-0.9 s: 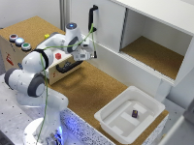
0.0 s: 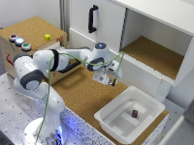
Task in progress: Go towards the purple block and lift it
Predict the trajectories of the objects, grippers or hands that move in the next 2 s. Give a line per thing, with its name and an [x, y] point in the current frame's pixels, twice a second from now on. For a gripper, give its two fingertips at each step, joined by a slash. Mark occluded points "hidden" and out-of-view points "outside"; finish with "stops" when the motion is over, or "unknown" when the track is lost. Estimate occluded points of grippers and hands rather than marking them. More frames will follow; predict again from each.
gripper: [116, 79]/[106, 75] [128, 91]/[118, 87] [138, 102]/[126, 99] [144, 108]/[131, 107] [142, 112]/[130, 111]

